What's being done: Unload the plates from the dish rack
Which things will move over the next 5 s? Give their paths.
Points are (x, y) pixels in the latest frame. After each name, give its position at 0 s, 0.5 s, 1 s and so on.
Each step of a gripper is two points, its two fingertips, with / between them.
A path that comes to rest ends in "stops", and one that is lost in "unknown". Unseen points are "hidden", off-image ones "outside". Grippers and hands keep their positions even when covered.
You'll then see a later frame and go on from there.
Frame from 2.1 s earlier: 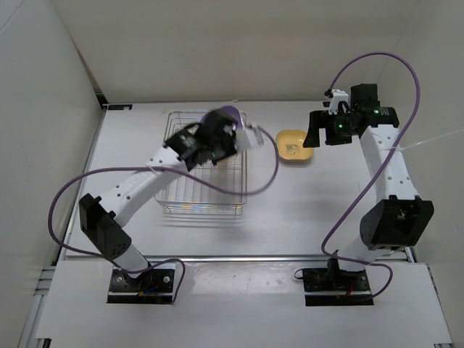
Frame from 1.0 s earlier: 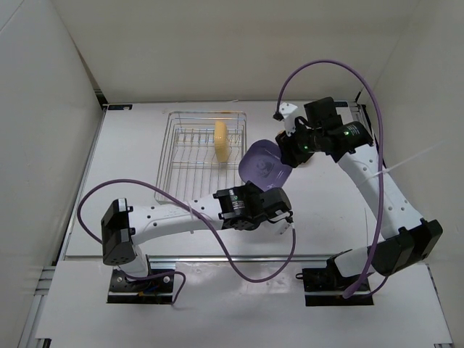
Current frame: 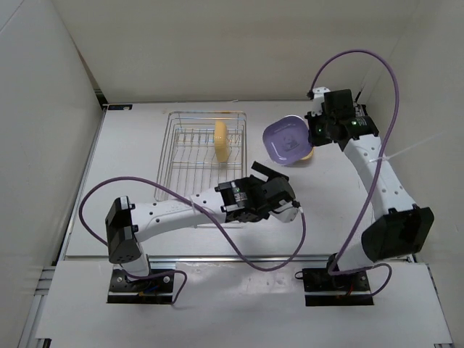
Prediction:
purple square plate: (287, 140) (296, 132) (292, 132) (292, 136) (293, 141) stops
robot's left gripper: (256, 164)/(245, 188) (190, 87)/(211, 108) (179, 93)/(203, 106) (182, 95)/(206, 107) (182, 96)/(206, 108) (183, 107)/(207, 117) (193, 118)/(208, 117) (210, 133)/(217, 127) (216, 134)/(222, 128) (219, 136)/(222, 133) (222, 134)/(222, 134)
robot's right gripper: (310, 140)/(310, 140) (315, 138)/(315, 138) (310, 140)/(310, 140) (310, 142)/(310, 142) (310, 142)/(313, 142) (304, 136)/(325, 142) (312, 134)/(335, 136) (309, 147)/(332, 149) stops

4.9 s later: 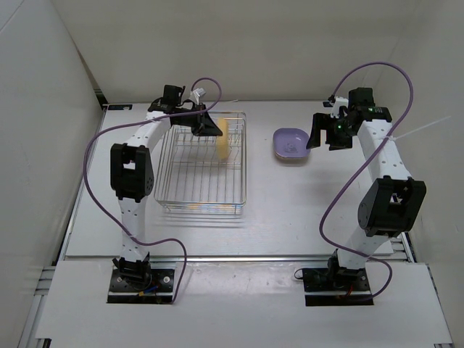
yellow square plate: (223, 138) (223, 138) (225, 136) (221, 118) (249, 144) (264, 157) (273, 165) (278, 173) (280, 175) (281, 161) (294, 139)
robot's left gripper: (221, 134)/(221, 134) (223, 135)/(223, 135) (224, 130)/(224, 130) (223, 118)/(223, 118) (250, 172)/(250, 172) (248, 179)/(248, 179) (260, 185)/(260, 185) (264, 194)/(264, 194) (264, 194)/(264, 194) (267, 180)/(260, 195) (218, 107)/(227, 133)
robot's right gripper: (308, 147)/(329, 149) (308, 148)/(329, 149) (307, 150)/(328, 151) (306, 150)/(327, 151) (305, 146)/(324, 146) (297, 149)/(314, 144) (290, 157)/(304, 150) (293, 158)/(300, 152) (293, 162)/(297, 158) (300, 154)/(300, 154) (317, 139)/(317, 139)

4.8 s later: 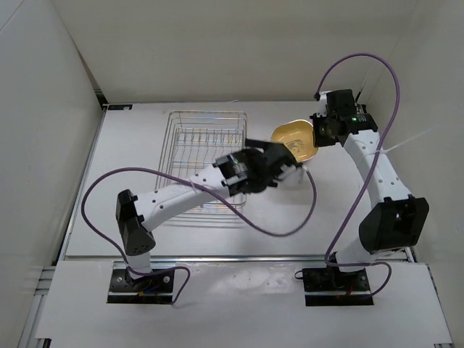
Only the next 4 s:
yellow square plate: (294, 141) (294, 134) (293, 130) (292, 132) (292, 135) (292, 141) stops
robot's left gripper: (250, 142)/(248, 165) (159, 93)/(184, 111) (135, 98)/(164, 113) (141, 100)/(169, 116) (141, 101)/(168, 117) (141, 101)/(169, 117) (128, 120)/(156, 129) (100, 133)/(127, 130) (99, 134)/(125, 131)
robot's right gripper: (316, 143)/(316, 143) (314, 141)/(314, 141) (309, 136)/(309, 136) (310, 137)/(311, 137) (309, 139)/(310, 139) (304, 139)/(314, 142) (311, 128)/(333, 132) (356, 141)/(384, 146) (359, 155)/(388, 161)

